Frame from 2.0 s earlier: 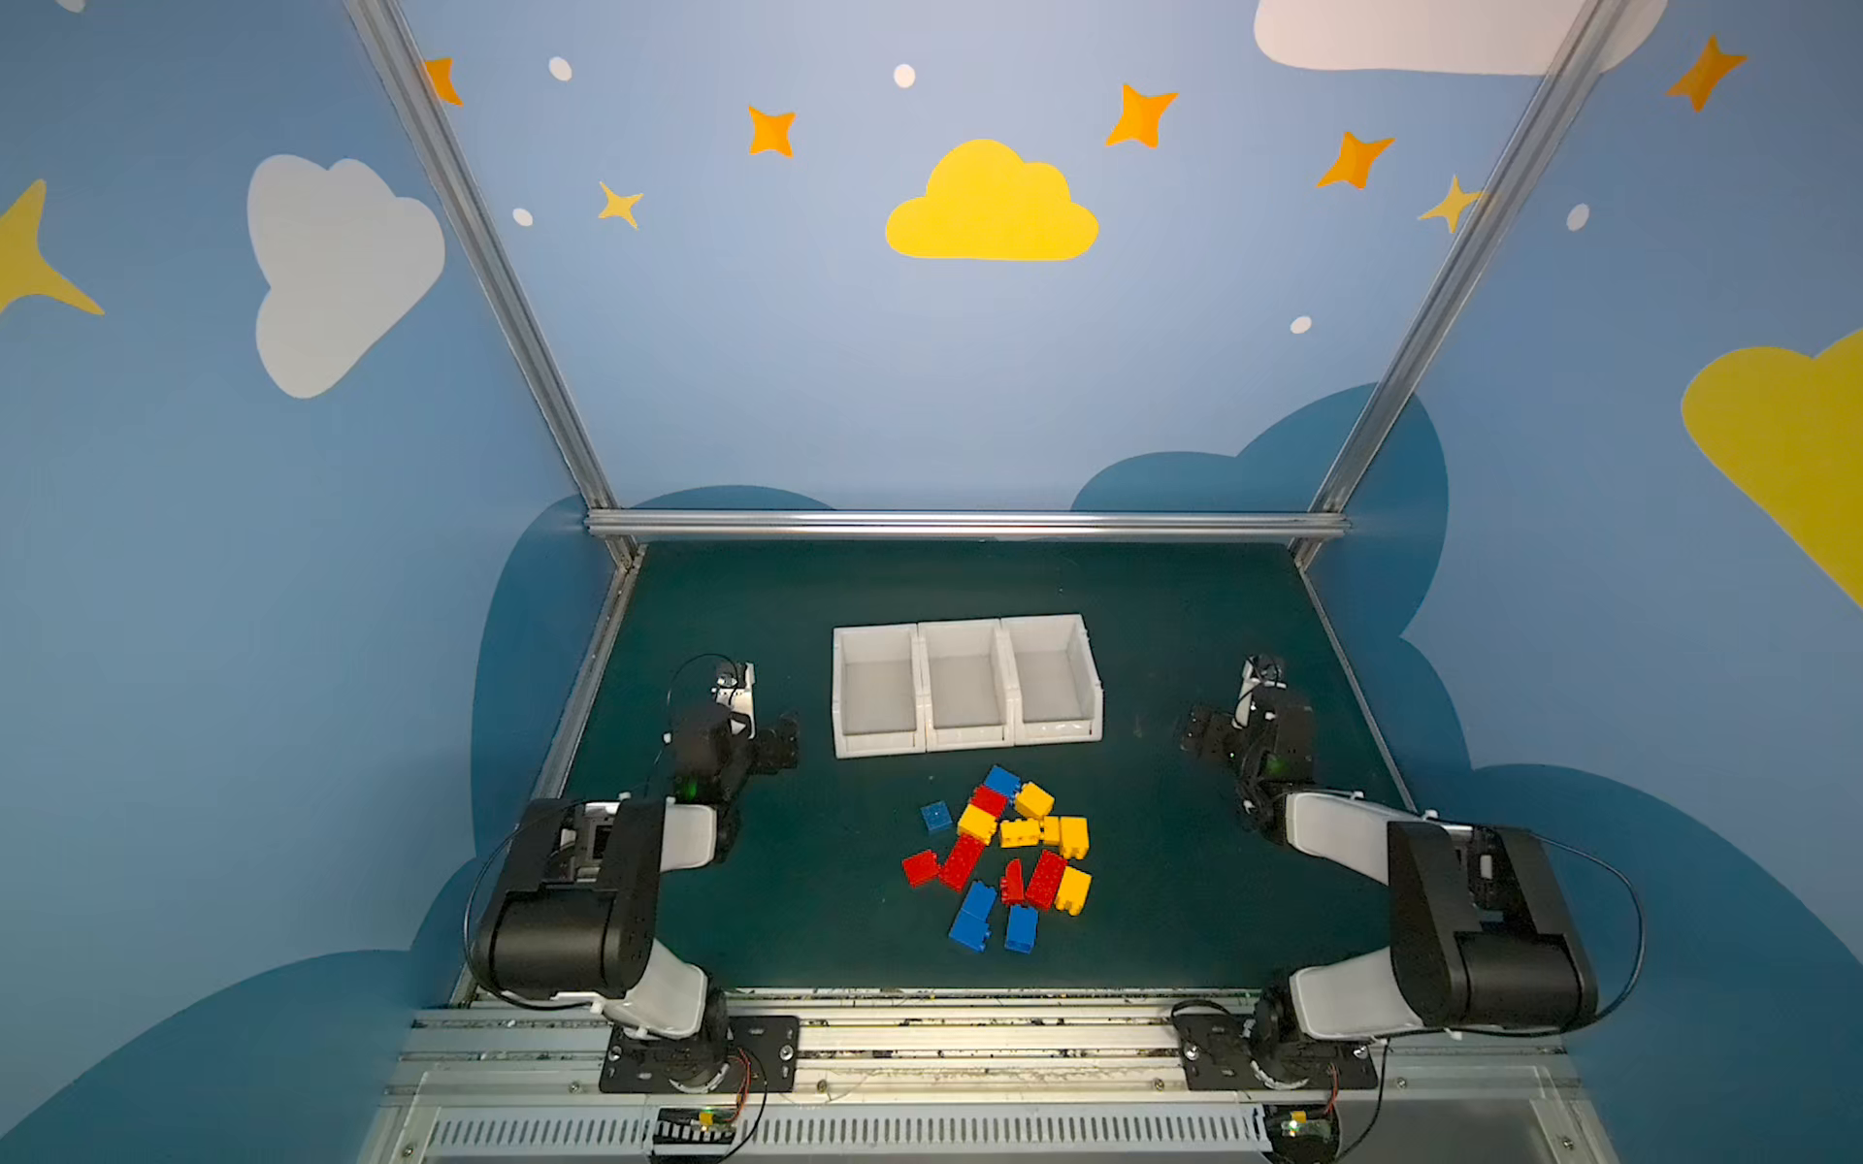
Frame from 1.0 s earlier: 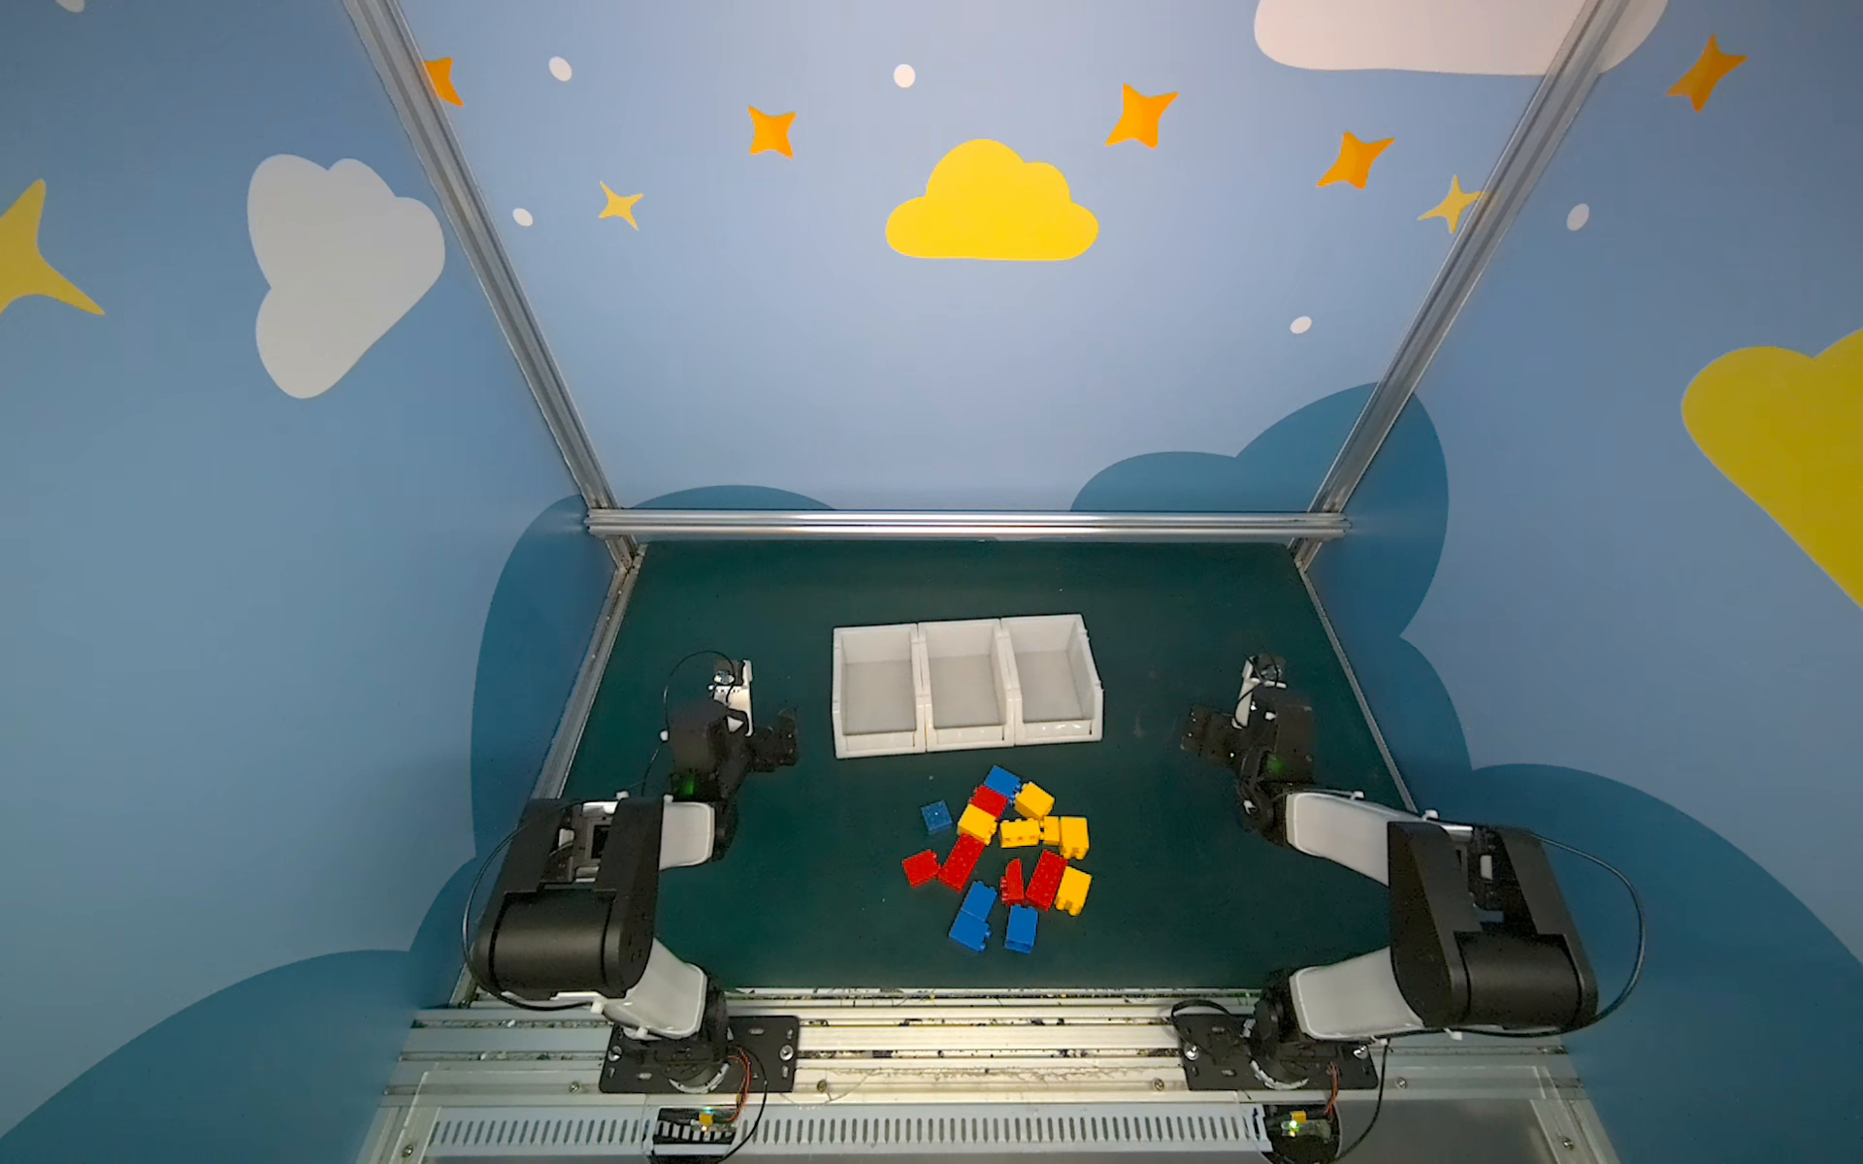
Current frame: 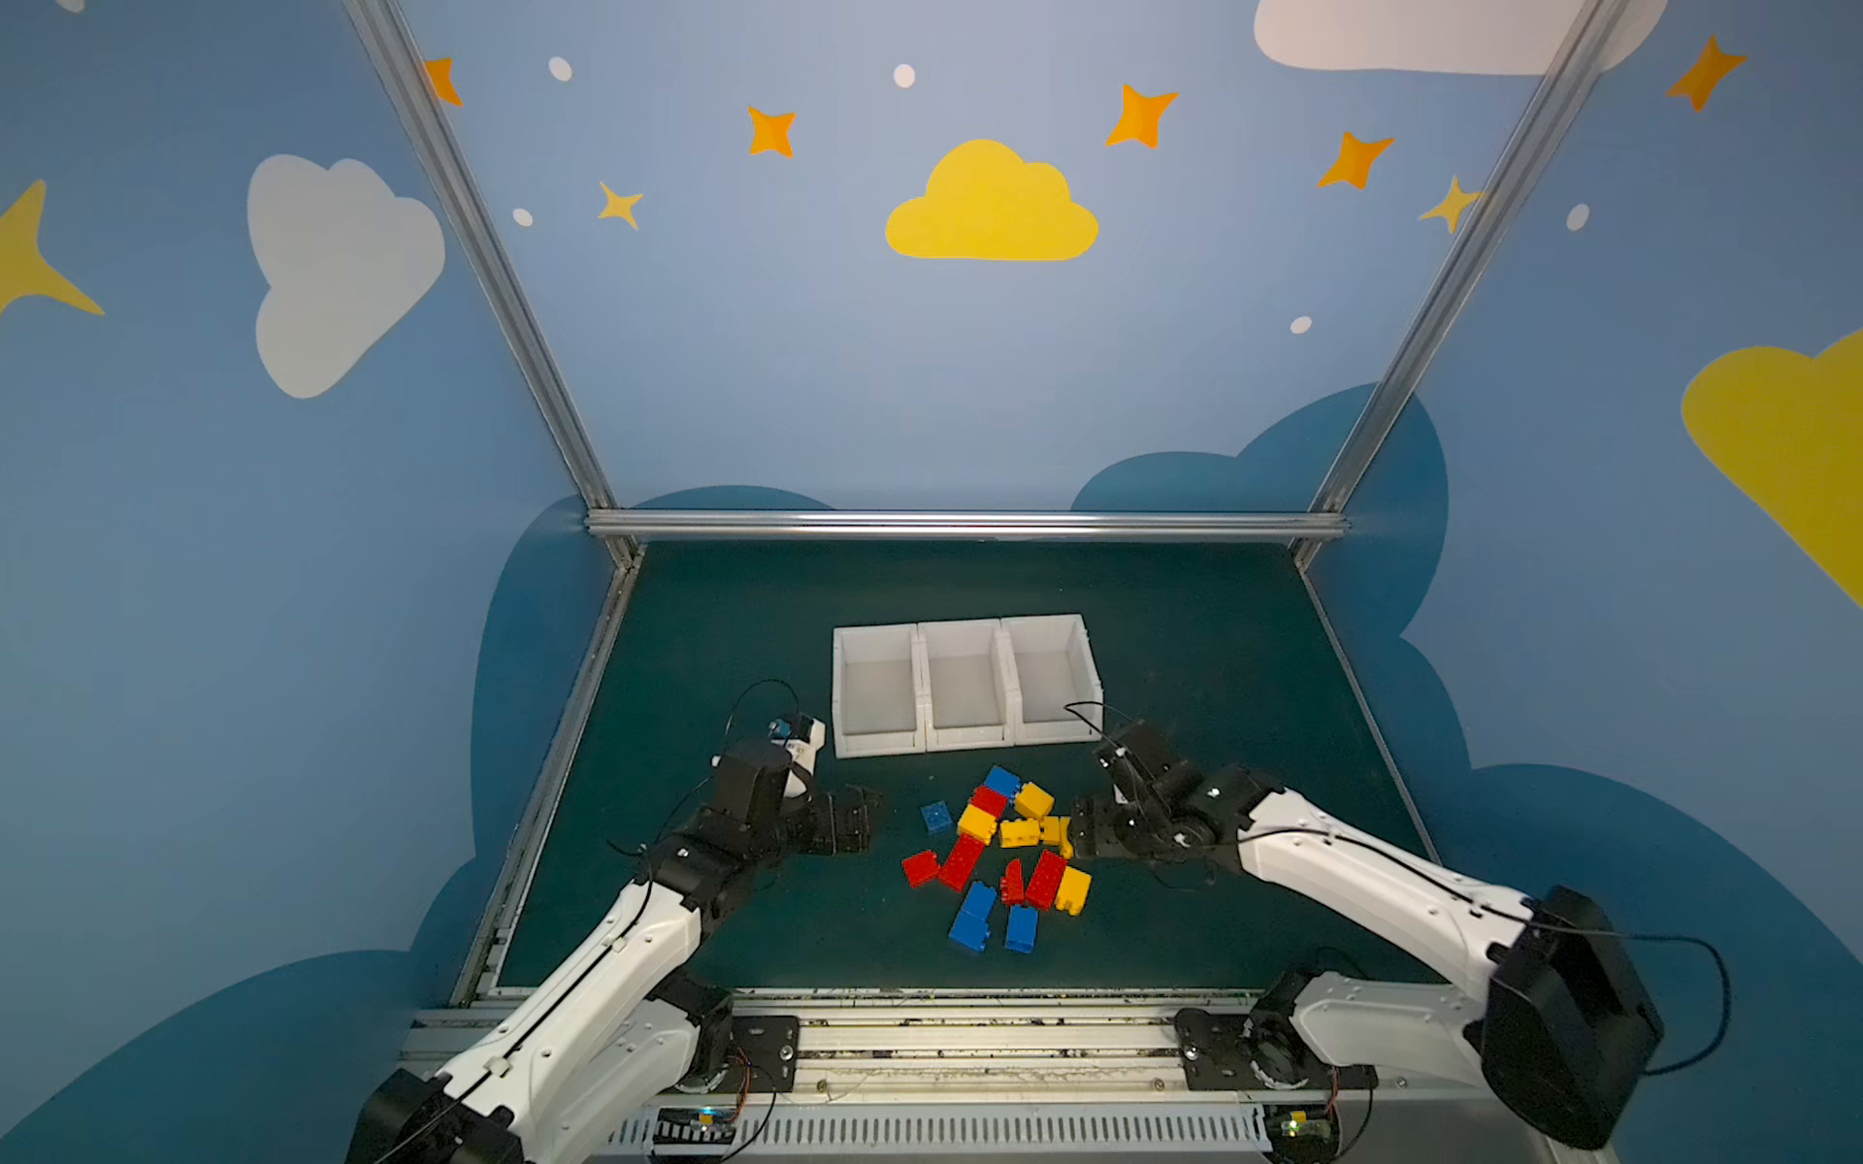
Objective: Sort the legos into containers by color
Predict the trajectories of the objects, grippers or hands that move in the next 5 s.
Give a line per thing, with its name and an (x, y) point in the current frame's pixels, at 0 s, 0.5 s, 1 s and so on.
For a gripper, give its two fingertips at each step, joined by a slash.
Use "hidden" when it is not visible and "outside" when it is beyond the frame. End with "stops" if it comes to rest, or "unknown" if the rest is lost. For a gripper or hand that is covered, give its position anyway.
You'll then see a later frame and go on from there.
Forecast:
yellow lego brick: (1074, 835) (1074, 835) (1072, 835) (1067, 795) (1061, 727) (1057, 693) stops
left gripper: (867, 794)/(865, 850) (876, 810)/(876, 863) (881, 815)/(881, 867) (885, 816)/(884, 870) (890, 819)/(888, 874) (892, 823)/(889, 878) (888, 824)/(886, 881) (894, 832)/(888, 888) (955, 841)/(931, 890) (984, 847)/(955, 888) (983, 854)/(951, 883)
right gripper: (1077, 806)/(1077, 856) (1066, 813)/(1086, 851) (1060, 821)/(1087, 842) (1055, 784)/(1082, 798) (1047, 718)/(1075, 730) (1042, 684)/(1071, 695) (1042, 687)/(1078, 698) (1089, 722)/(1097, 762) (1127, 768)/(1129, 812) stops

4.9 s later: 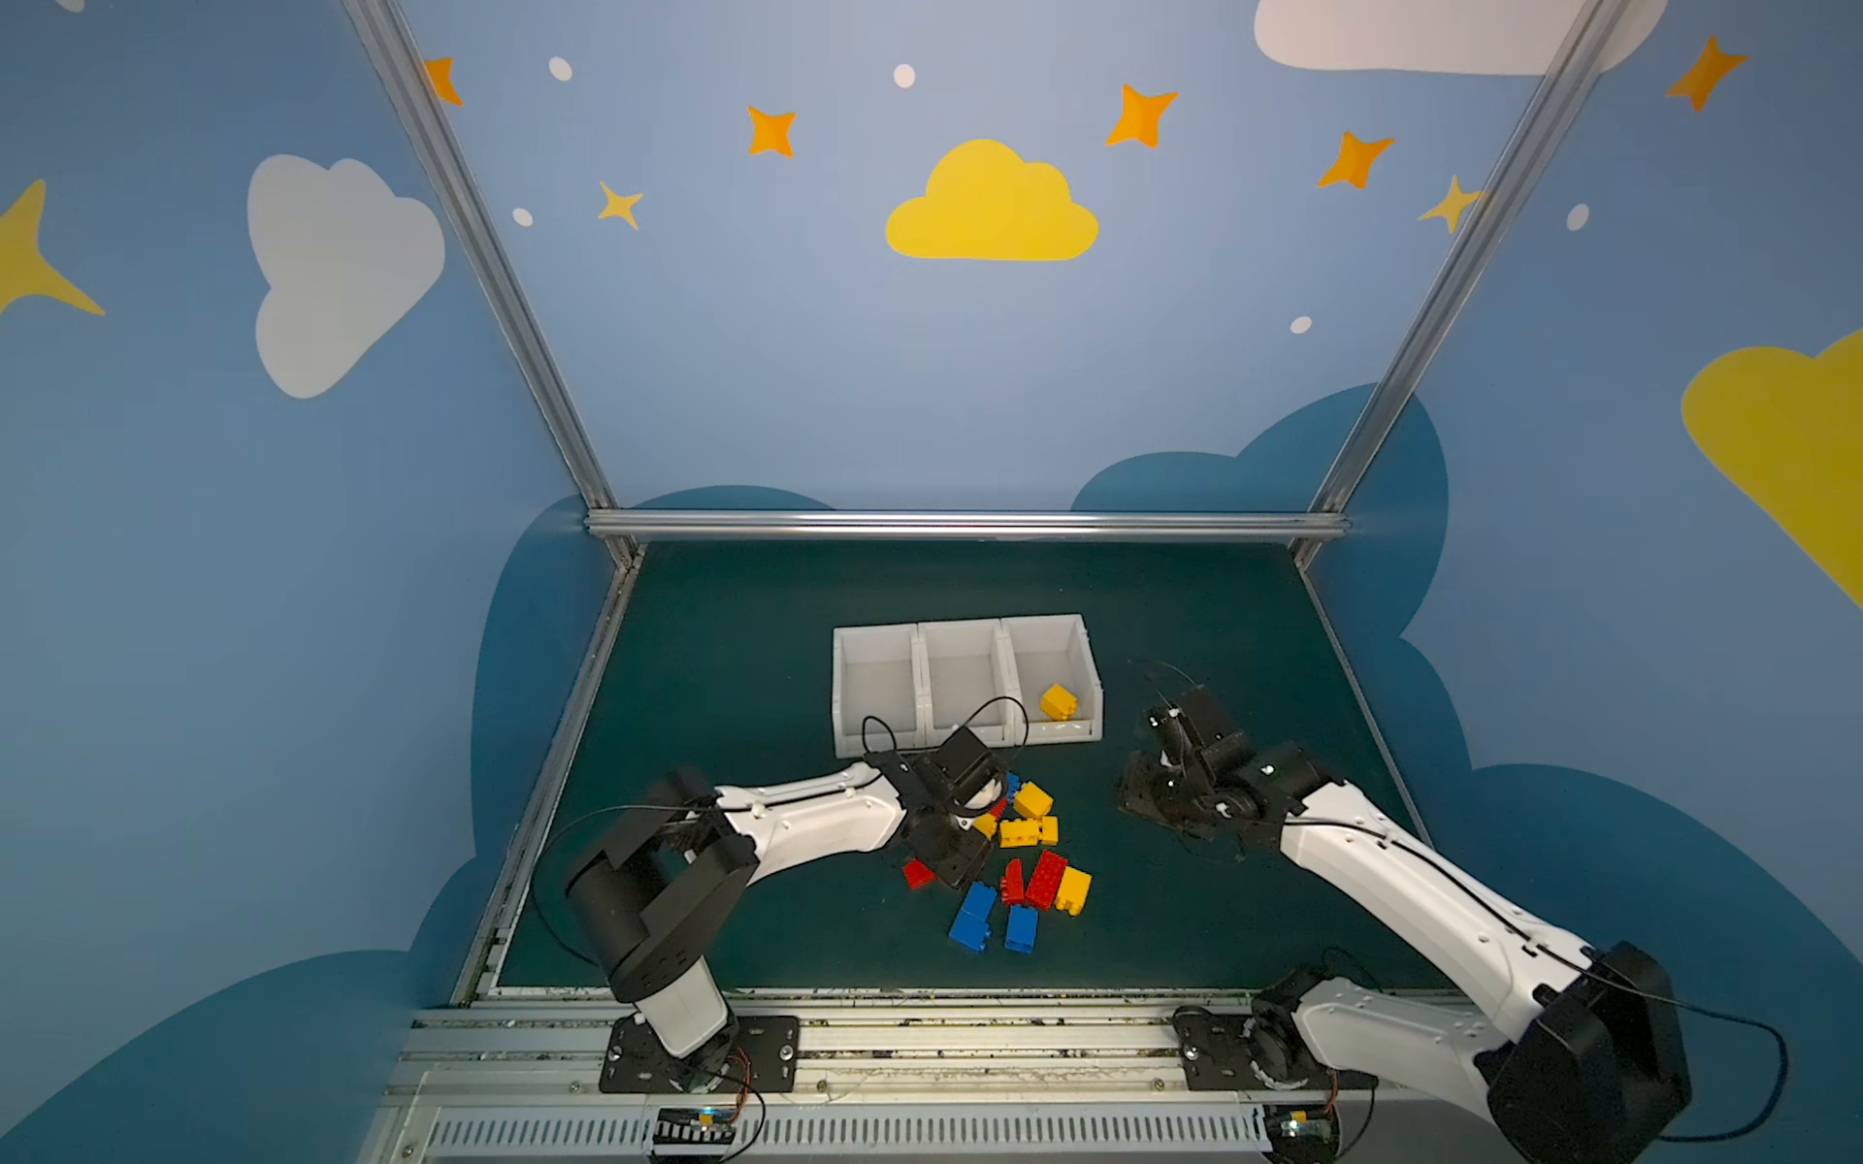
long red lego brick: hidden hidden (958, 861) hidden (967, 684) stops
left gripper: (984, 853)/(952, 885) (978, 861)/(946, 876) (975, 867)/(943, 870) (987, 797)/(958, 809) (984, 684)/(955, 693) (994, 694)/(965, 705) (988, 686)/(967, 717) (970, 693)/(954, 738) (917, 747)/(907, 798) (867, 794)/(864, 849) (844, 817)/(842, 872)
right gripper: (1124, 768)/(1127, 812) (1124, 768)/(1127, 812) (1124, 768)/(1127, 812) (1124, 768)/(1127, 812) (1132, 771)/(1135, 815) (1140, 779)/(1143, 823) (1141, 780)/(1144, 824) (1136, 785)/(1139, 828) (1060, 773)/(1071, 813) (960, 770)/(983, 806) (913, 794)/(948, 817)

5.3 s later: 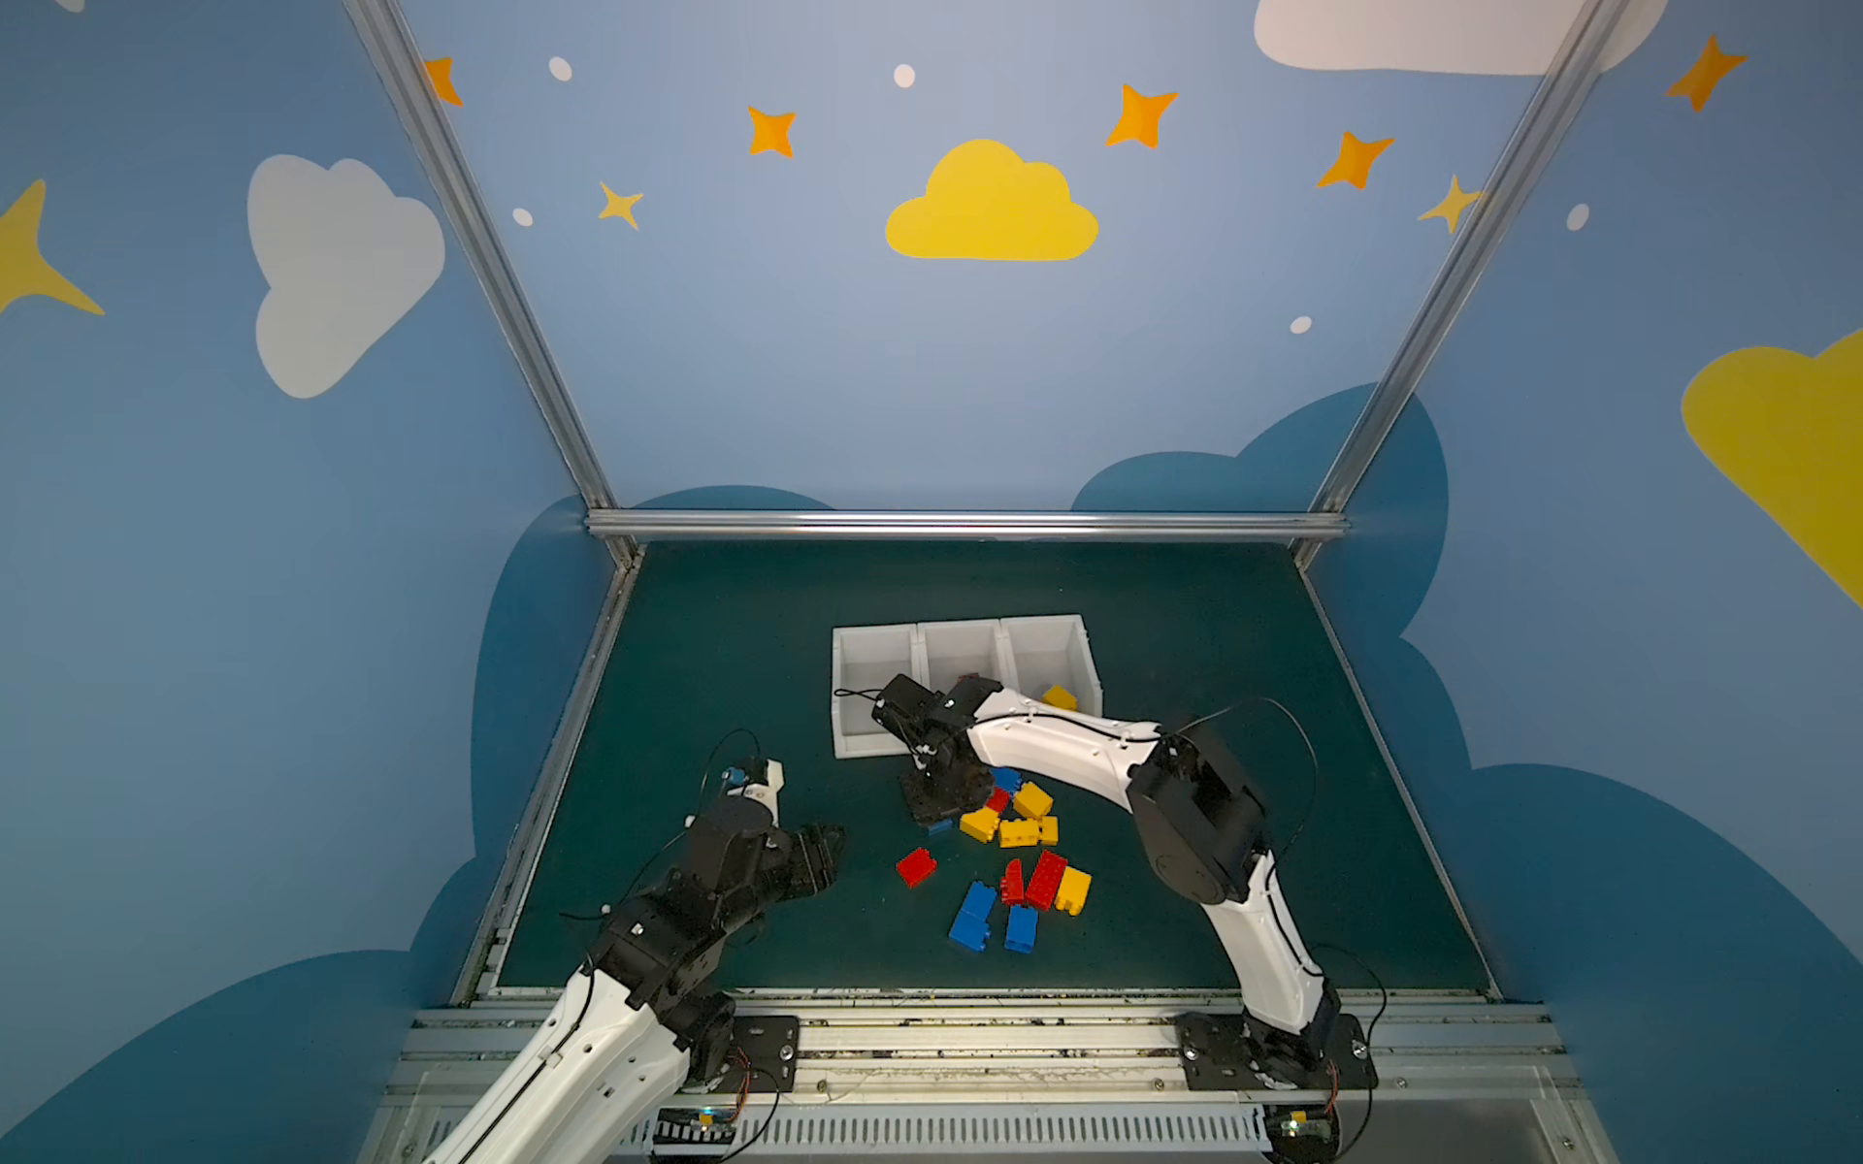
small blue lego brick: (937, 821) (934, 818) hidden hidden hidden hidden (891, 693) stops
left gripper: (835, 829)/(833, 885) (838, 832)/(835, 888) (837, 834)/(834, 889) (836, 837)/(833, 891) (838, 842)/(833, 894) (840, 844)/(835, 897) (852, 840)/(849, 895) (881, 831)/(876, 884) (923, 826)/(910, 873) (965, 821)/(944, 863) (993, 819)/(967, 851)
right gripper: (914, 806)/(955, 821) (920, 812)/(949, 818) (895, 740)/(921, 751) (876, 695)/(900, 709) (868, 696)/(895, 714) (883, 693)/(912, 720) (961, 709)/(981, 746) (1051, 744)/(1062, 785) (1071, 751)/(1079, 793) (1090, 758)/(1095, 801) (1103, 762)/(1106, 806)

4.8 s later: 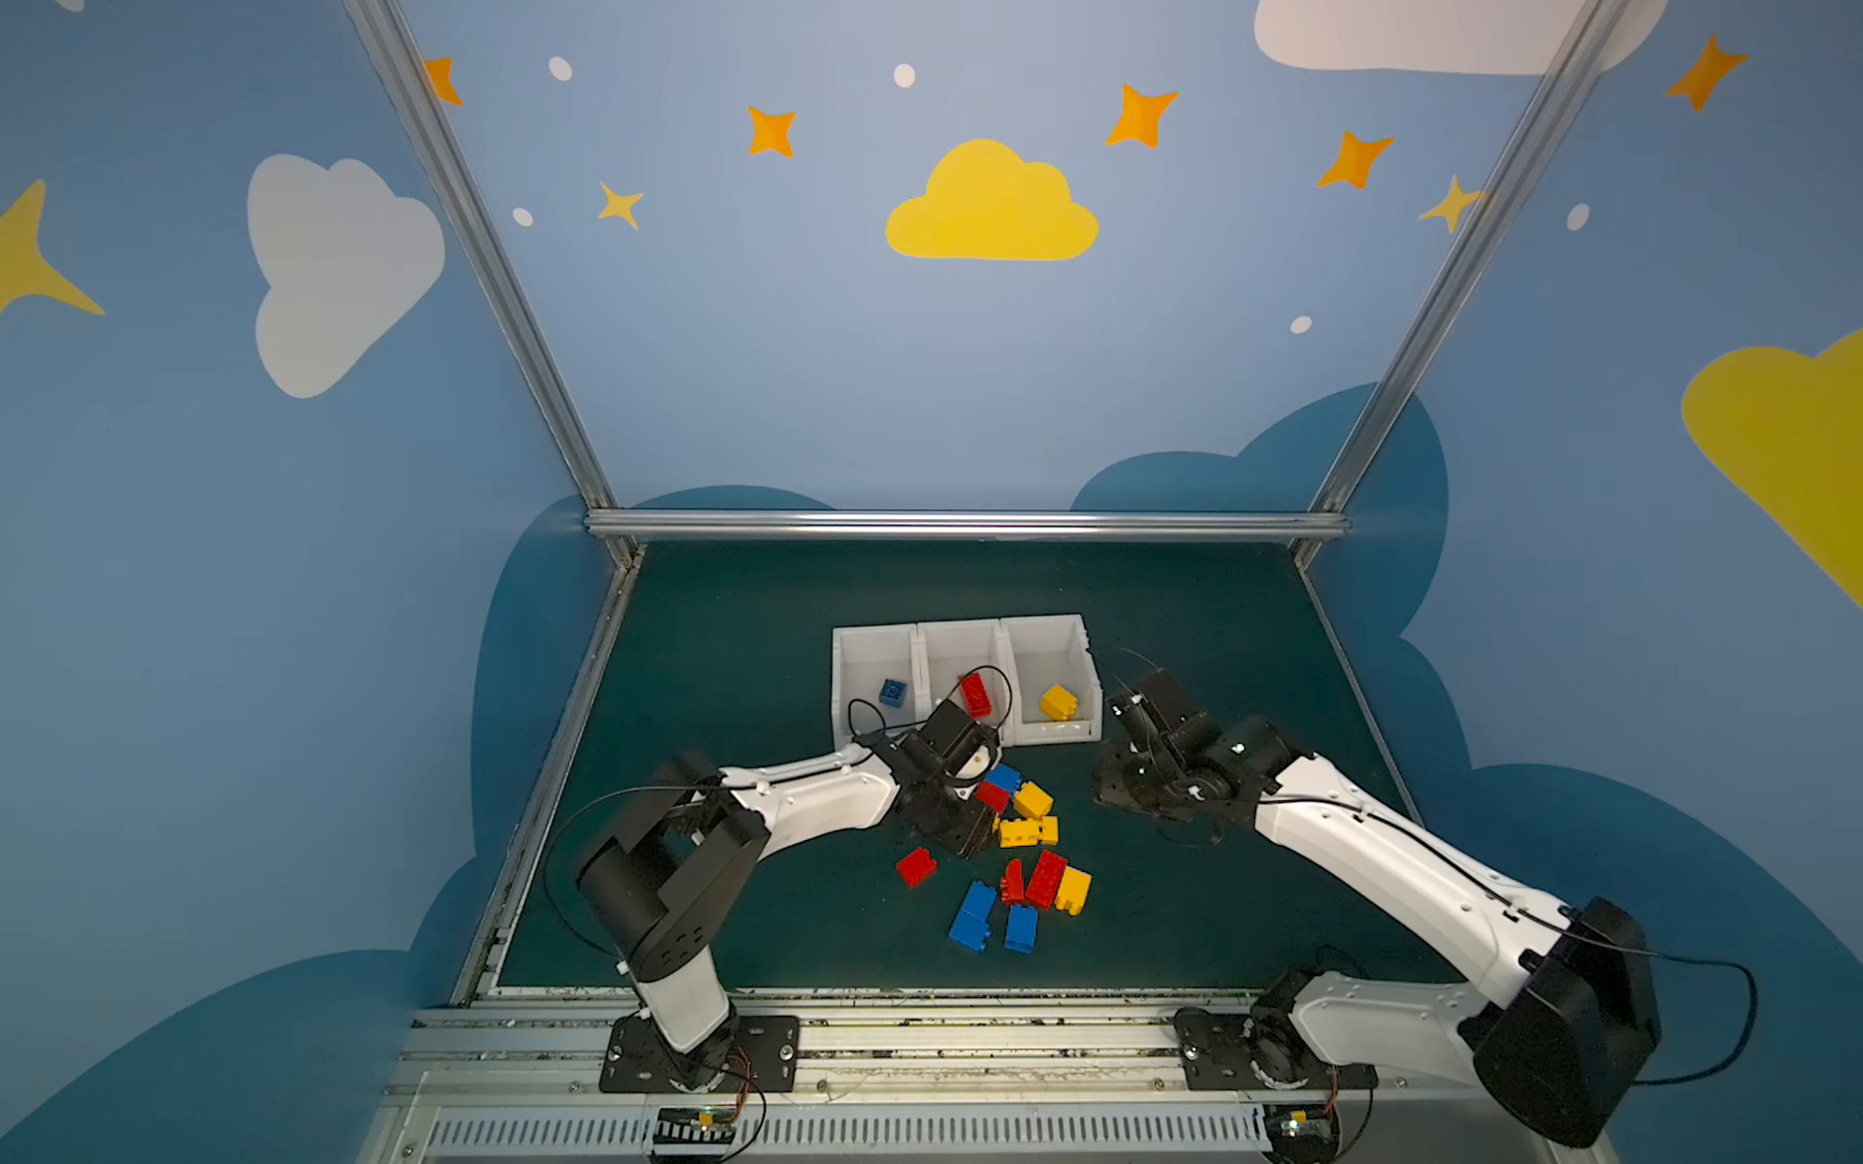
yellow lego brick: (978, 821) hidden hidden hidden hidden hidden (1035, 675) stops
left gripper: (993, 818)/(967, 856) (995, 820)/(967, 843) (993, 821)/(967, 838) (1001, 803)/(975, 821) (1071, 695)/(1048, 713) (1067, 673)/(1040, 693) (1066, 672)/(1038, 701) (1018, 698)/(996, 740) (940, 727)/(927, 775) (889, 751)/(881, 804) (869, 770)/(863, 823)
right gripper: (1103, 762)/(1106, 806) (1103, 762)/(1106, 806) (1103, 762)/(1106, 806) (1129, 757)/(1132, 803) (1185, 771)/(1188, 821) (1191, 768)/(1191, 818) (1192, 769)/(1192, 819) (1176, 775)/(1176, 824) (1116, 781)/(1120, 828) (1040, 799)/(1054, 840) (991, 833)/(1018, 863)

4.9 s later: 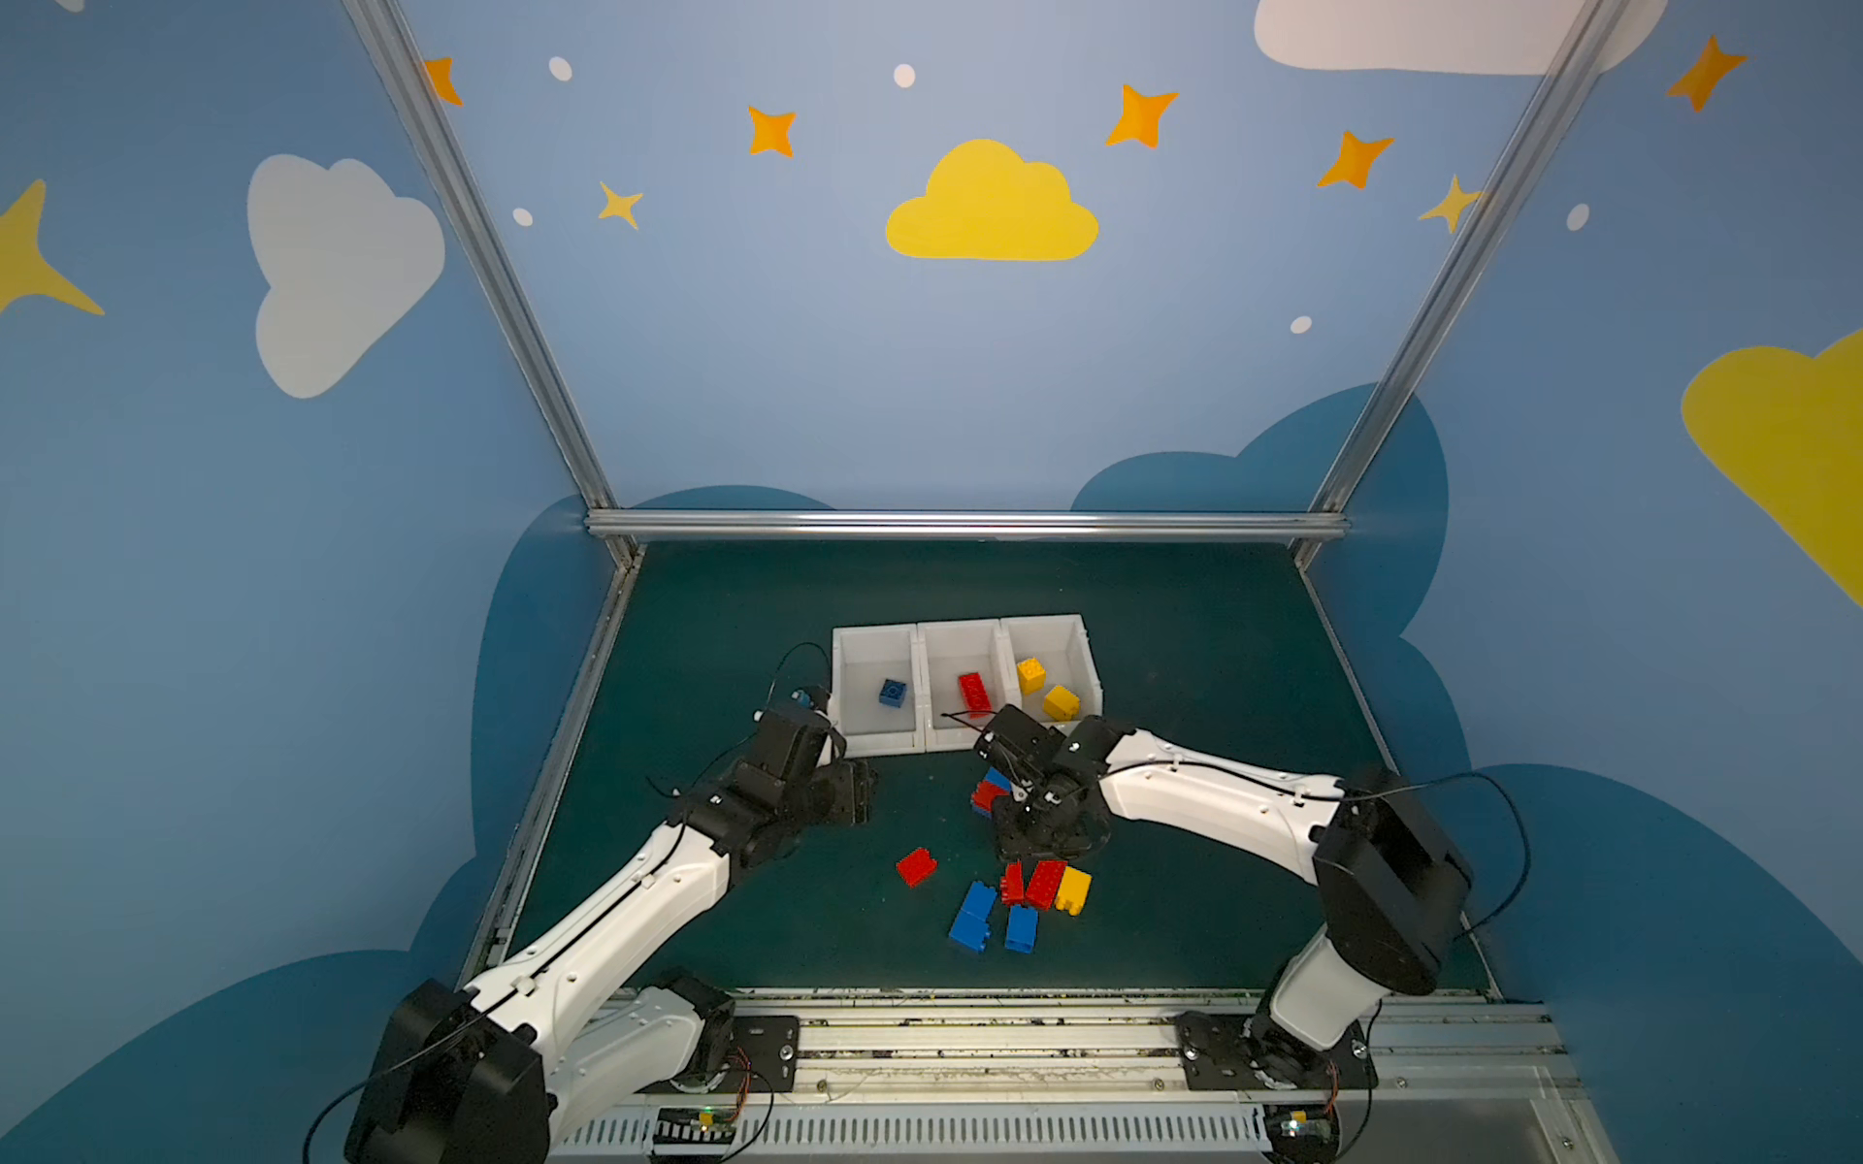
red lego brick: (1013, 882) (1013, 882) (1011, 878) (985, 789) (963, 701) (961, 701) stops
left gripper: (870, 768)/(865, 821) (863, 775)/(860, 830) (860, 781)/(855, 836) (857, 785)/(851, 842) (851, 797)/(848, 856) (848, 805)/(845, 863) (847, 809)/(844, 867) (857, 809)/(852, 865) (865, 809)/(861, 864) stops
right gripper: (993, 824)/(1016, 858) (986, 858)/(1025, 877) (989, 869)/(1026, 878) (969, 781)/(1001, 787) (949, 697)/(981, 702) (944, 686)/(980, 692) (943, 679)/(984, 690) (986, 707)/(1019, 729) (1021, 748)/(1050, 776) (1025, 780)/(1058, 804) (1015, 785)/(1054, 799)

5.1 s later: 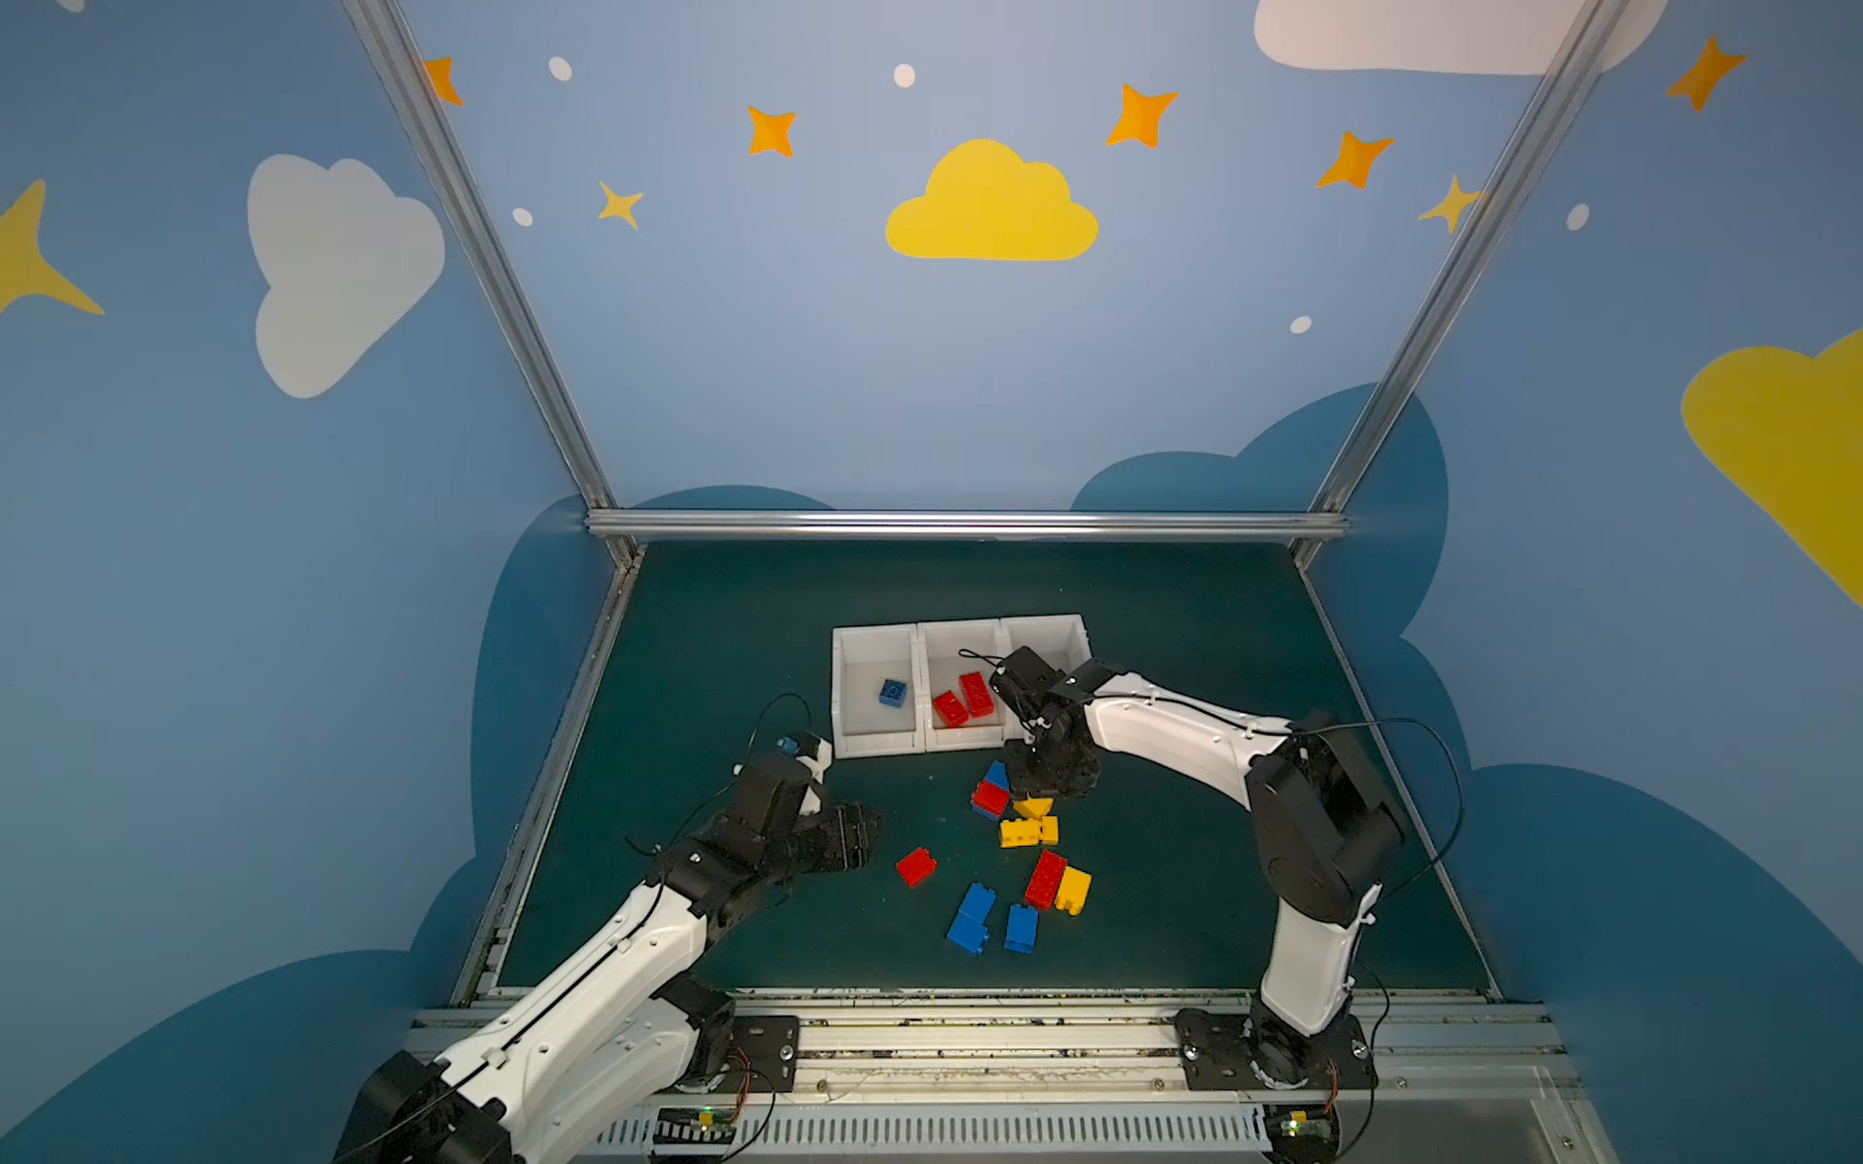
yellow lego brick: (1033, 800) (1045, 806) (1055, 782) (1059, 720) (1057, 694) (1039, 704) stops
left gripper: (870, 812)/(867, 867) (870, 812)/(867, 867) (870, 812)/(867, 867) (870, 812)/(867, 867) (871, 812)/(868, 867) (876, 811)/(873, 866) (905, 802)/(897, 857) (986, 773)/(968, 821) (1022, 765)/(995, 805) stops
right gripper: (1013, 786)/(1054, 797) (1028, 797)/(1062, 797) (1038, 776)/(1072, 776) (1042, 716)/(1077, 720) (1041, 686)/(1077, 693) (1038, 681)/(1079, 699) (1072, 691)/(1094, 726) (1117, 740)/(1131, 780) (1136, 758)/(1148, 799) stops

